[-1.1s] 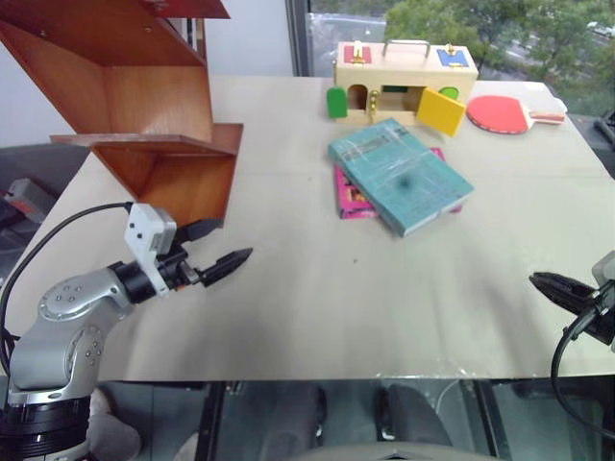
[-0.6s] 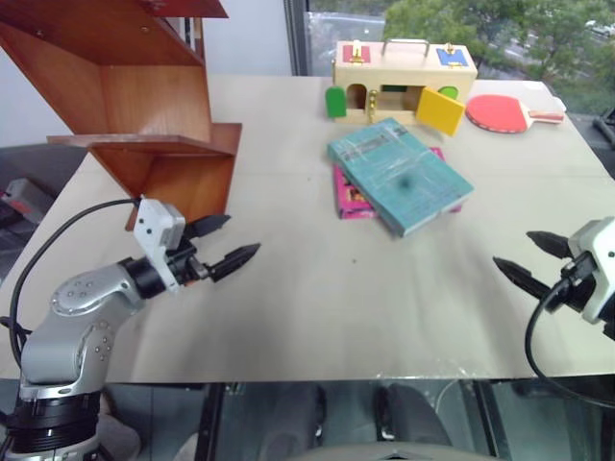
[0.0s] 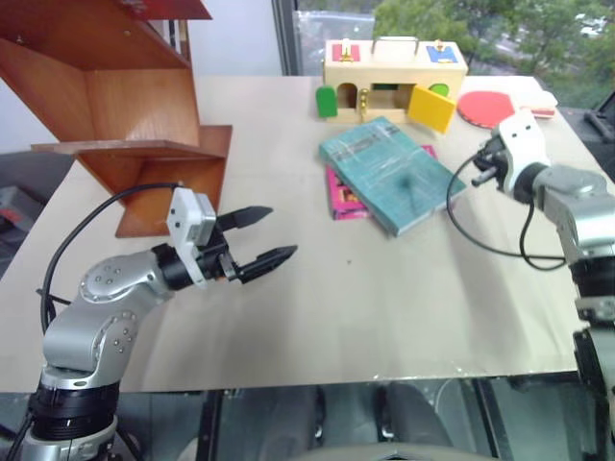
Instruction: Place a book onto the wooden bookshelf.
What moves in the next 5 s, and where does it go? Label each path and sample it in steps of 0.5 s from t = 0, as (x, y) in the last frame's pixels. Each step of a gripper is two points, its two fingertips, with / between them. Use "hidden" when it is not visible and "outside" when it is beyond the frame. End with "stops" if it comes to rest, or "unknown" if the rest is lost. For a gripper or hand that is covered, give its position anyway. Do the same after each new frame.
teal book: (391, 173) (376, 173) (371, 178) (369, 181) (367, 181) (371, 182) (373, 184) (373, 185) (382, 167) (430, 75) (200, 83)
left gripper: (273, 209)/(298, 247) (275, 210)/(301, 248) (293, 209)/(306, 232) (315, 203)/(311, 208) (339, 184)/(328, 202) (350, 185)/(344, 206) (349, 190)/(349, 210) (345, 197)/(347, 209) (342, 186)/(346, 194) (344, 109)/(346, 121) (178, 71)/(178, 86)
right gripper: (478, 154)/(463, 171) (415, 152)/(406, 165) (419, 178)/(406, 198) (429, 207)/(412, 237) (441, 241)/(412, 286) (439, 241)/(407, 284) (437, 236)/(405, 279) (436, 237)/(404, 279) (437, 236)/(406, 279) (451, 230)/(421, 274) (465, 197)/(439, 240)

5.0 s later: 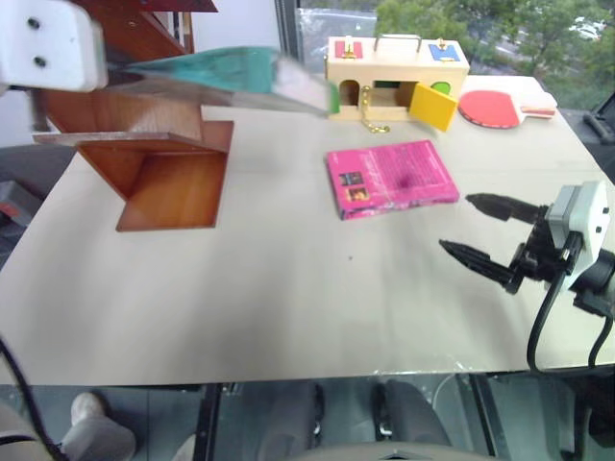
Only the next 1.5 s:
teal book: (200, 83) (121, 114) (111, 115) (117, 117)
left gripper: (178, 71)/(178, 86) (161, 113)/(161, 127) (179, 102)/(159, 117) (298, 199)/(331, 226)
right gripper: (465, 197)/(439, 240) (421, 153)/(395, 208) (413, 164)/(393, 218) (474, 213)/(438, 248)

